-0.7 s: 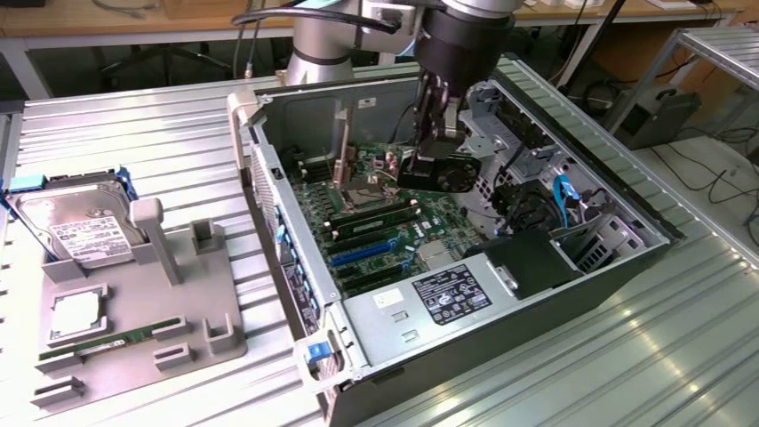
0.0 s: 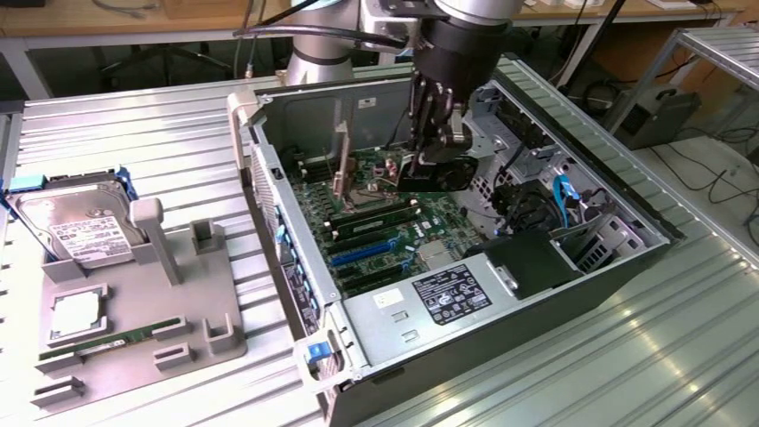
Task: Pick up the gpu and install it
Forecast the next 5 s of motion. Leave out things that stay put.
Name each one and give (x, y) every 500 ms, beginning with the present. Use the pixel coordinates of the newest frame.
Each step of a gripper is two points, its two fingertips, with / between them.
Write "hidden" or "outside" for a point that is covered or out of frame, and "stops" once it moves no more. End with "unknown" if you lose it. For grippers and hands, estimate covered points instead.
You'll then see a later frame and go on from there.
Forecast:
black graphics card: (414, 172) (411, 176) (406, 181) (400, 187) (393, 194) (387, 201) (382, 207) (377, 213) (372, 219) (371, 227) (370, 235)
black two-finger gripper: (434, 166)/(432, 158) (434, 168)/(431, 160) (431, 172)/(428, 164) (424, 180)/(421, 171) (417, 187)/(413, 178) (411, 194)/(407, 186) (405, 201)/(402, 193) (400, 209)/(397, 200) (395, 216)/(391, 208) (393, 227)/(389, 219) (390, 239)/(386, 229)

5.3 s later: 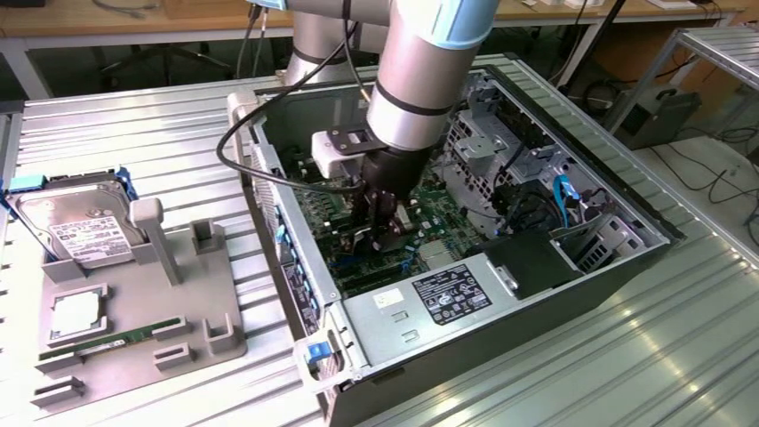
black two-finger gripper: (389, 246)/(384, 236) (391, 237)/(382, 221) (385, 227)/(378, 212) (383, 223)/(378, 213) (382, 221)/(379, 214) (383, 222)/(379, 215) (383, 222)/(379, 215) (383, 220)/(380, 213) (384, 217)/(380, 210) (384, 214)/(380, 207) (384, 211)/(381, 203)

